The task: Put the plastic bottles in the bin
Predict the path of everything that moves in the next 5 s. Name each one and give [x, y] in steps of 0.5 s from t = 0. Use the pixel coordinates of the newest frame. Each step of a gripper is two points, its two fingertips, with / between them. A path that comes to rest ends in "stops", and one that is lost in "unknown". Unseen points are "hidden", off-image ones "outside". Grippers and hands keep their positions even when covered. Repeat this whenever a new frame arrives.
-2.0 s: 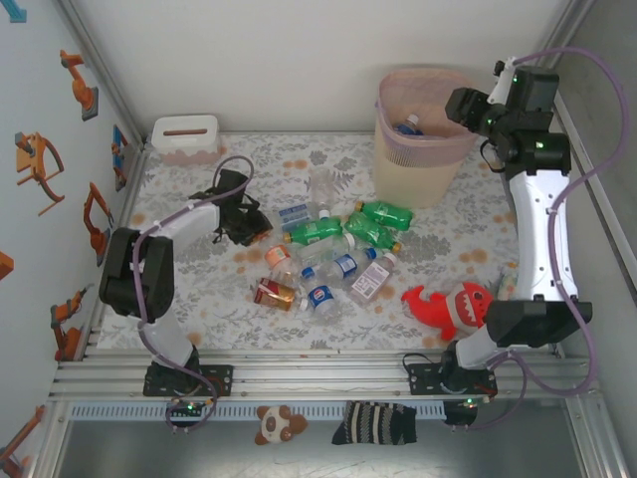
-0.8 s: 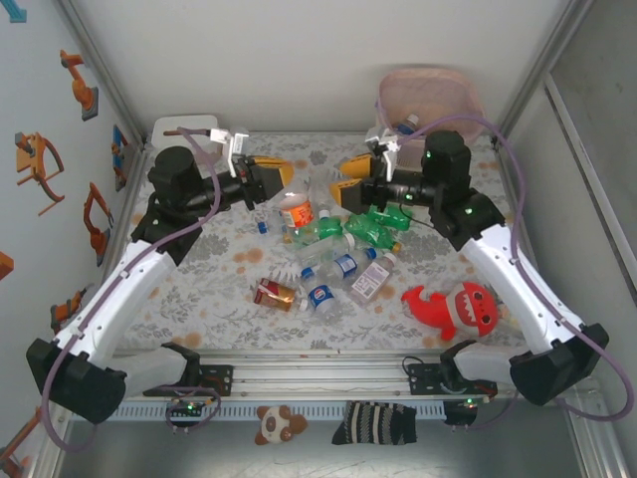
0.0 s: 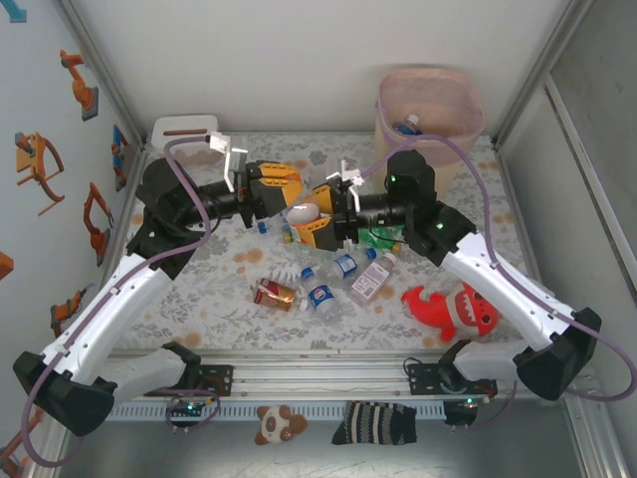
clear bottle with orange cap and label: [303, 211] [301, 206] [359, 145] [411, 102] [436, 101] [432, 121] [432, 127] [435, 130] stops
robot's left gripper: [298, 178]/[300, 186] [288, 169]/[295, 187] [258, 169]/[276, 184] [260, 175]/[278, 188] [260, 178]/[278, 189] [264, 179]/[281, 189] [265, 185]/[283, 194] [258, 190]/[278, 195] [231, 233]/[253, 219] [230, 283]/[251, 261] [257, 298]/[276, 273]
robot's right gripper: [301, 234]/[300, 211] [297, 221]/[300, 204] [341, 150]/[354, 140] [400, 97]/[418, 94] [430, 98]/[448, 98] [423, 128]/[439, 127] [416, 137]/[439, 136] [421, 126]/[446, 125] [435, 106]/[463, 108] [435, 118]/[462, 122] [432, 122]/[459, 126]

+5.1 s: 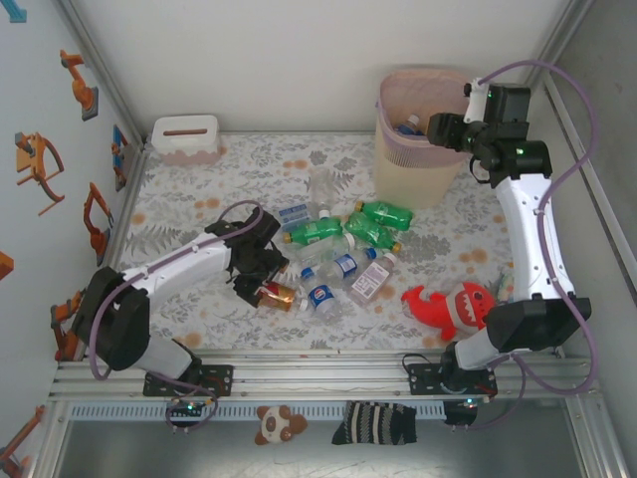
bottle with red and gold label: [278, 296] [280, 294] [281, 294] [281, 261] [282, 223] [297, 198] [303, 193] [303, 191] [302, 189] [317, 171] [354, 140]
robot's left gripper: [261, 299]/[280, 274] [268, 302]/[283, 279] [270, 304]/[283, 286] [267, 282]/[281, 264] [269, 219]/[284, 205] [293, 177]/[304, 182] [313, 176]/[313, 193] [315, 178]/[314, 196] [315, 178]/[314, 197] [283, 176]/[294, 207] [267, 185]/[286, 211]
robot's right gripper: [432, 122]/[458, 126] [430, 124]/[455, 127] [429, 126]/[454, 129] [428, 127]/[453, 129] [399, 136]/[417, 134] [348, 172]/[355, 156] [320, 219]/[316, 190] [302, 224]/[296, 199] [300, 221]/[296, 203] [305, 203]/[306, 185] [357, 133]/[370, 122]

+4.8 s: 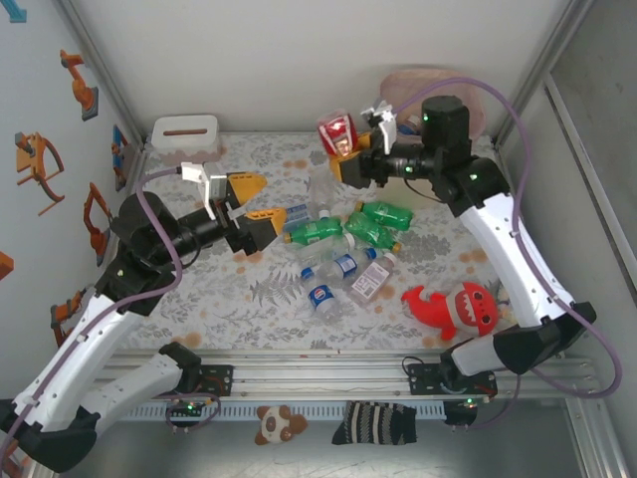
bottle with red and gold label: [341, 145] [373, 132] [405, 118] [423, 113] [422, 121] [421, 128] stops
robot's left gripper: [265, 183]/[284, 211] [267, 187]/[286, 212] [264, 189]/[285, 212] [263, 196]/[286, 214] [259, 199]/[284, 214] [256, 207]/[284, 222] [256, 206]/[281, 220] [243, 225]/[261, 242] [247, 228]/[257, 246] [260, 228]/[266, 243] [263, 231]/[265, 239]
robot's right gripper: [331, 165]/[340, 151] [394, 90]/[410, 86] [405, 101]/[422, 103] [412, 126]/[430, 127] [410, 135]/[433, 137] [414, 125]/[439, 126] [424, 101]/[452, 102] [433, 105]/[463, 106] [433, 118]/[463, 119] stops

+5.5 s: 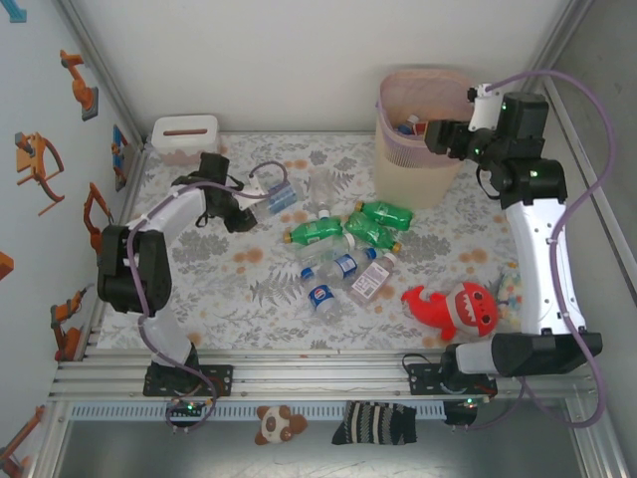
clear bottle with pale blue label: [277, 200] [287, 162] [304, 145] [319, 151] [324, 156] [327, 147] [336, 129] [409, 63] [437, 82] [450, 104] [444, 118]
robot's left gripper: [250, 216]/[254, 224] [269, 189]/[275, 195] [299, 176]/[302, 185] [320, 192]/[320, 204] [324, 193]/[323, 206] [325, 184]/[324, 206] [311, 184]/[315, 214] [299, 185]/[309, 212] [293, 187]/[304, 213] [291, 190]/[303, 215] [288, 188]/[300, 213]
robot's right gripper: [428, 125]/[456, 126] [408, 127]/[428, 123] [363, 145]/[374, 125] [333, 171]/[334, 134] [323, 175]/[319, 149] [321, 168]/[318, 150] [332, 142]/[338, 125] [396, 65]/[413, 63] [435, 75]/[454, 73] [437, 102]/[453, 101] [434, 123]/[453, 121]

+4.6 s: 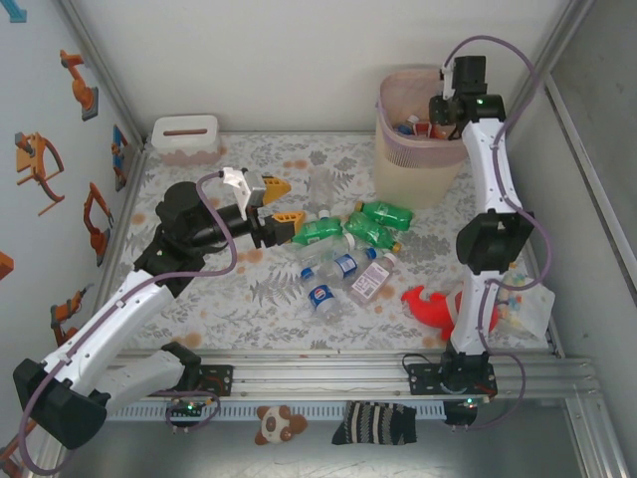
clear bottle with pale blue label: [448, 110] [443, 121] stops
clear bottle with white cap and label: [325, 250] [325, 250] [325, 250] [325, 250] [325, 250] [325, 250] [325, 250] [327, 250] [327, 248] [328, 219] [331, 184]
robot's left gripper: [290, 190]/[303, 215] [287, 188]/[300, 213] [286, 188]/[300, 211] [279, 185]/[297, 199] [285, 204]/[302, 214] [301, 234]/[316, 246] [303, 245]/[312, 262] [305, 257]/[311, 269] [305, 256]/[310, 266] [315, 223]/[321, 234] [323, 197]/[332, 207]
robot's right gripper: [435, 109]/[452, 107] [432, 123]/[455, 122] [433, 119]/[459, 118] [435, 107]/[461, 109] [437, 123]/[463, 127] [435, 156]/[459, 160] [437, 158]/[461, 162] [436, 161]/[460, 165] [437, 160]/[461, 164] [434, 149]/[456, 154] [392, 141]/[410, 144]

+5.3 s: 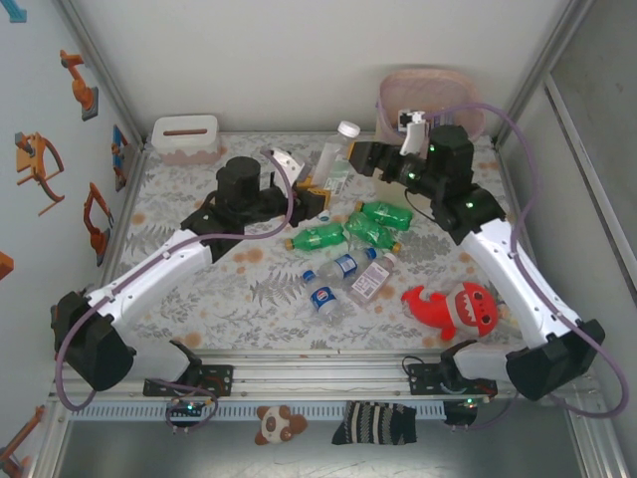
clear bottle with white cap and label: [332, 163] [327, 159] [324, 155] [334, 134] [382, 99] [411, 90] [412, 100] [411, 113] stops
robot's left gripper: [320, 185]/[329, 195] [314, 180]/[323, 189] [313, 179]/[322, 188] [306, 176]/[321, 191] [296, 183]/[312, 198] [288, 186]/[305, 202] [288, 190]/[304, 204] [287, 190]/[303, 204] [287, 195]/[304, 209] [283, 211]/[301, 217] [275, 241]/[293, 235]
robot's right gripper: [348, 148]/[370, 149] [314, 156]/[336, 155] [312, 157]/[329, 156] [315, 142]/[333, 142] [370, 85]/[388, 92] [416, 72]/[424, 93] [412, 85]/[413, 110] [416, 79]/[416, 113] [419, 69]/[423, 101] [424, 88]/[437, 114] [421, 118]/[436, 144]

